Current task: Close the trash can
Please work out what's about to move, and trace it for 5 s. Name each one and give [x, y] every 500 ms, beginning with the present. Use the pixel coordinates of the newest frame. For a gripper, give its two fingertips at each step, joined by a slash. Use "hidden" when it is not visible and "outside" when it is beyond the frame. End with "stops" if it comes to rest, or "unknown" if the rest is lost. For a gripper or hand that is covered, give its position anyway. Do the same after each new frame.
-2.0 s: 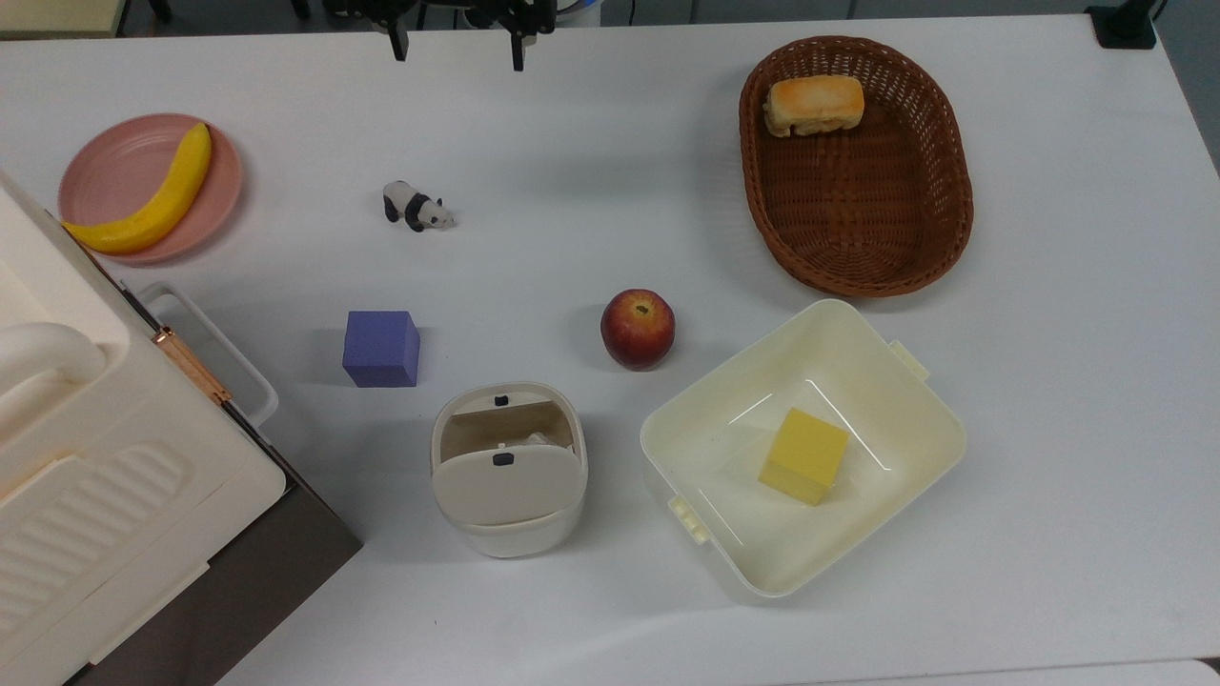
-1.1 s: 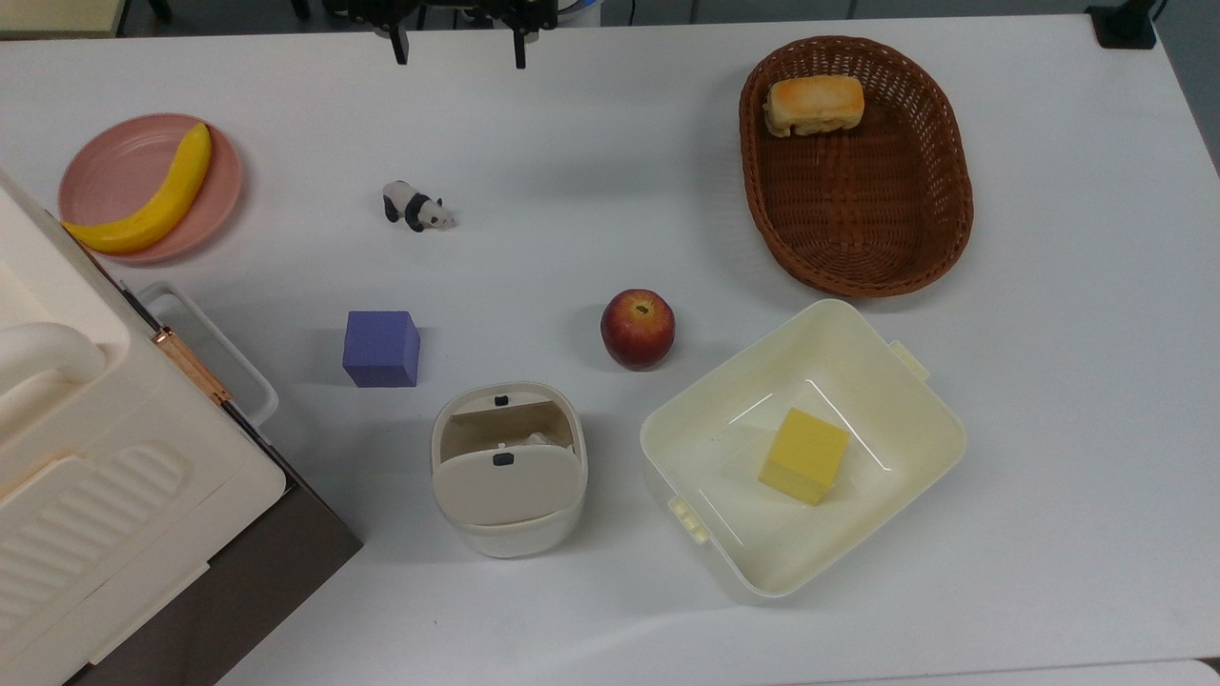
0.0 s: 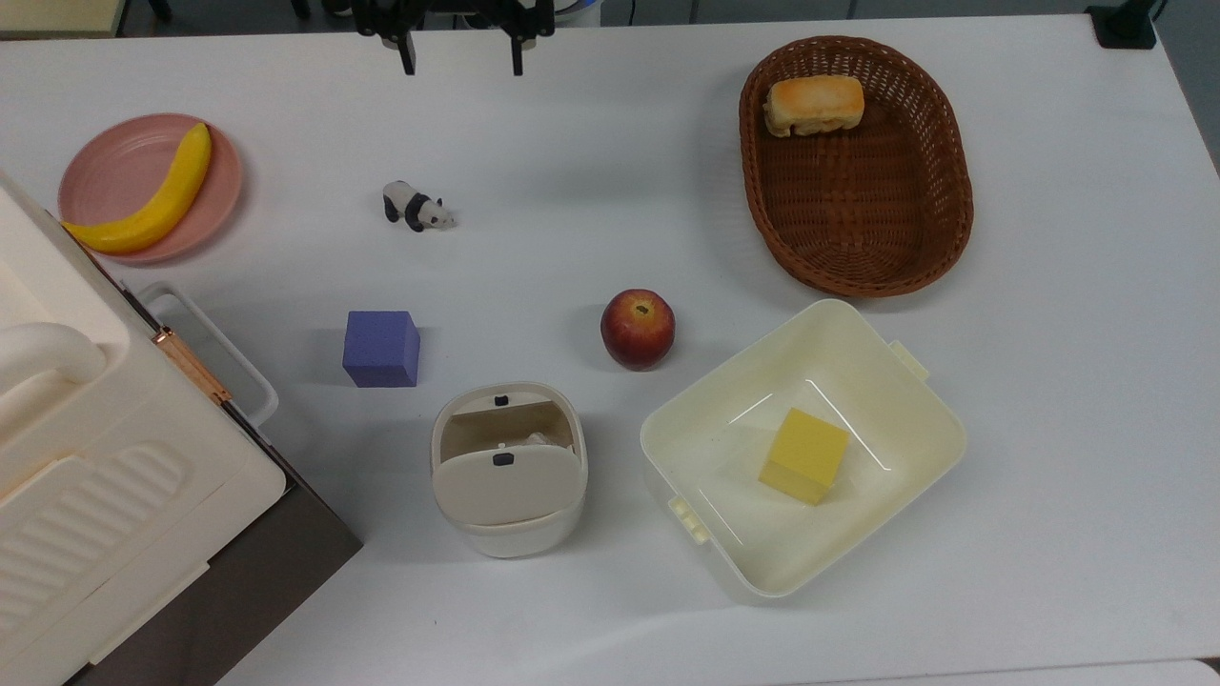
gripper: [419, 73]/[514, 74] [463, 93]/[466, 93] [454, 168]/[456, 168] [484, 275]/[485, 275] [476, 398]/[477, 398] [475, 448]/[476, 448] [449, 462]/[451, 462] [458, 471]/[459, 471] [467, 483]/[469, 483] [481, 487]/[482, 487] [490, 477]/[491, 477]

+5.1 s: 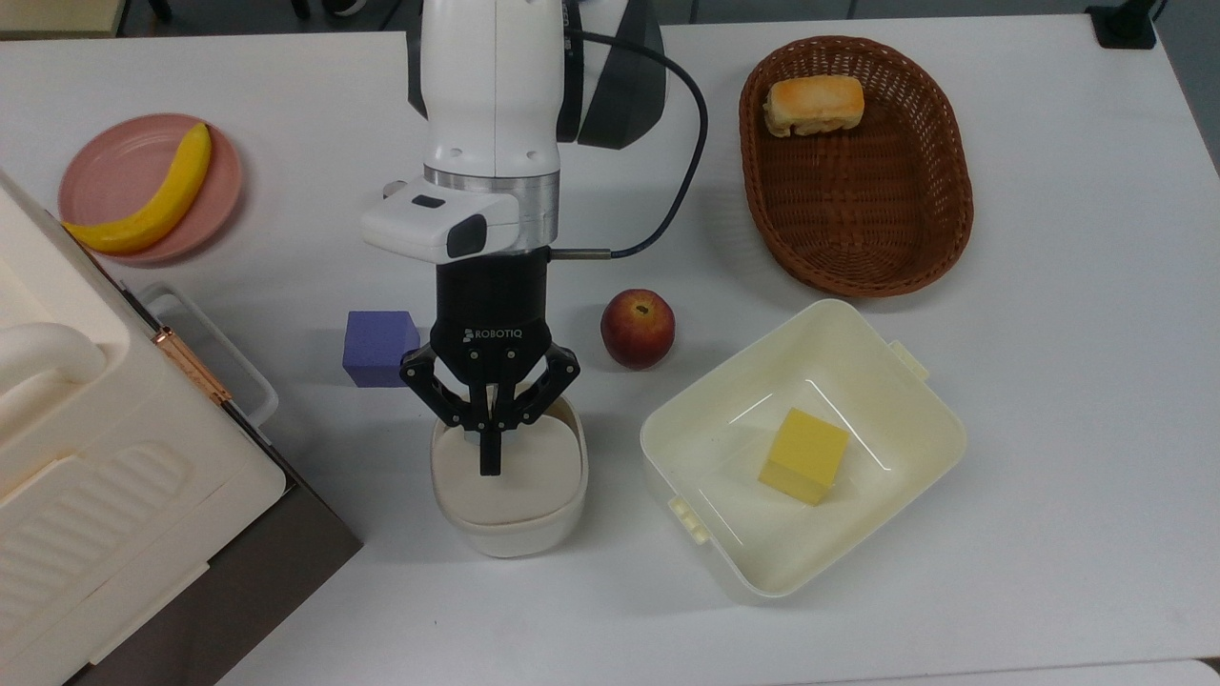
gripper: [489, 474]/[490, 474] [490, 449]/[491, 449] [480, 425]/[481, 425] [480, 425]/[481, 425] [486, 422]/[487, 422] [489, 412]/[490, 412] [491, 413]/[492, 412] [491, 413]/[492, 413] [479, 346]/[480, 346] [485, 172]/[539, 167] [443, 76]/[553, 66]

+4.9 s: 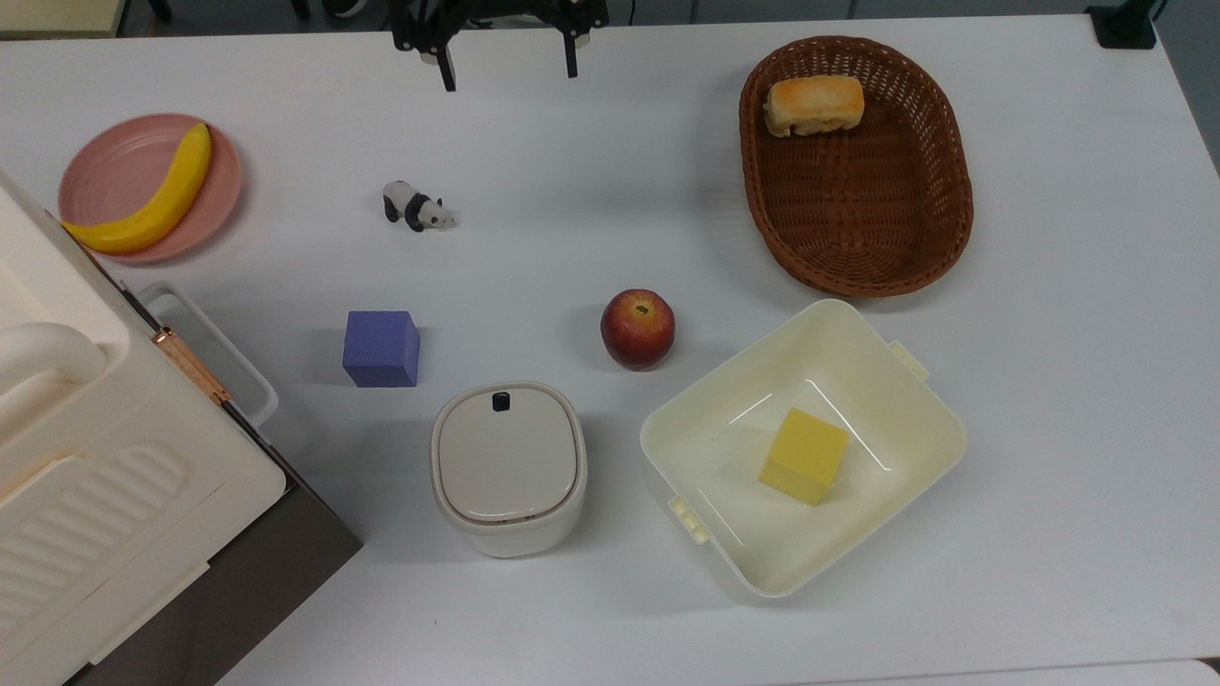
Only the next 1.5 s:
gripper: [459, 88]/[567, 77] [392, 33]/[501, 32] stops

